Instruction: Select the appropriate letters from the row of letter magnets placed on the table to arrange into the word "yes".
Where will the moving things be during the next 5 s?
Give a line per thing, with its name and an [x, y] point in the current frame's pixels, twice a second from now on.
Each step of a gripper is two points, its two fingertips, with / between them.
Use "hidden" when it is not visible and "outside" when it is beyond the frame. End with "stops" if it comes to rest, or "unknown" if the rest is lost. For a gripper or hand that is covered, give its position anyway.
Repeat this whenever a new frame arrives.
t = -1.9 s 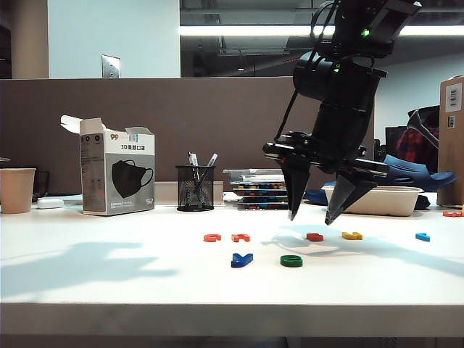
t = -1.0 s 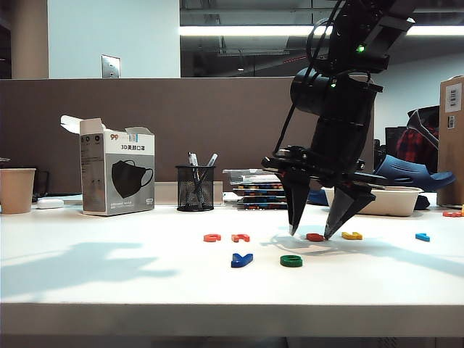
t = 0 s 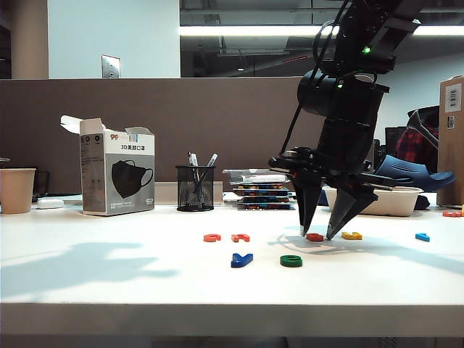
red letter s magnet: [315, 237] [316, 237] [314, 237] [313, 236] [317, 206] [343, 183] [354, 143] [365, 188] [349, 220] [340, 242] [337, 256]
robot's right gripper: [303, 234]/[327, 237] [306, 235]/[322, 238] [309, 236]/[318, 237] [308, 235]/[316, 236] [310, 204]/[318, 206] [337, 181]/[346, 182] [348, 138]/[359, 140] [366, 189]/[378, 192] [346, 206]/[357, 208] [336, 246]/[348, 248] [333, 255]/[344, 257]

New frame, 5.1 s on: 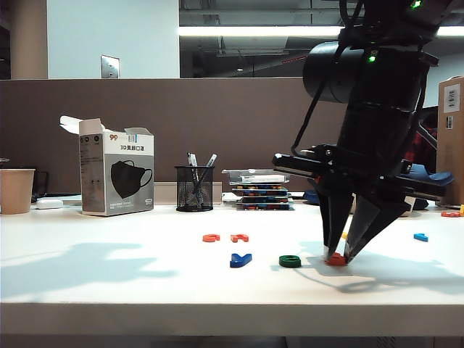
robot's right gripper: [329, 255]/[341, 257] [323, 256]/[335, 259] [324, 257]/[343, 261] [317, 254]/[348, 261] [316, 252]/[346, 259] [298, 203]/[326, 210] [296, 148]/[322, 155] [352, 85]/[353, 86] outside outside outside

